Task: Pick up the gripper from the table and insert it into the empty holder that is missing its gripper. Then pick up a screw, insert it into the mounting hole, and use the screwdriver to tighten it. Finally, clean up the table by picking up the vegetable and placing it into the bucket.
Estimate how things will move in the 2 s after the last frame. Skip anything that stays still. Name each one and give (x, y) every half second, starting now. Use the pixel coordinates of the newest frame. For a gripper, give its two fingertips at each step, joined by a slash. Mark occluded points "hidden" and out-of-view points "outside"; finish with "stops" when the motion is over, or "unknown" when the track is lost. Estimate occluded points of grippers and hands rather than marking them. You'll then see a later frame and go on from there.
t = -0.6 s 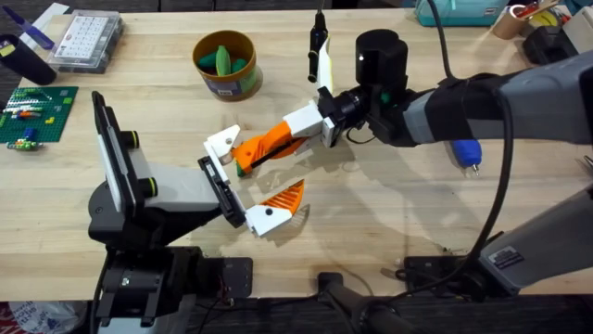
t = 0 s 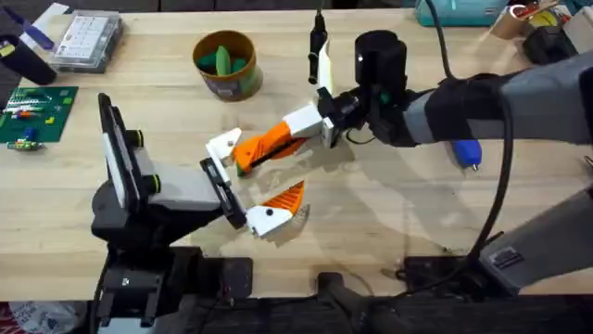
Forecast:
orange gripper finger piece: (265, 149) (264, 148) (259, 145) (253, 143) (248, 144)
right gripper: (243, 168)/(248, 173) (242, 166)/(247, 171) (235, 162)/(240, 166) (227, 158)/(233, 162) (221, 160)/(227, 163)

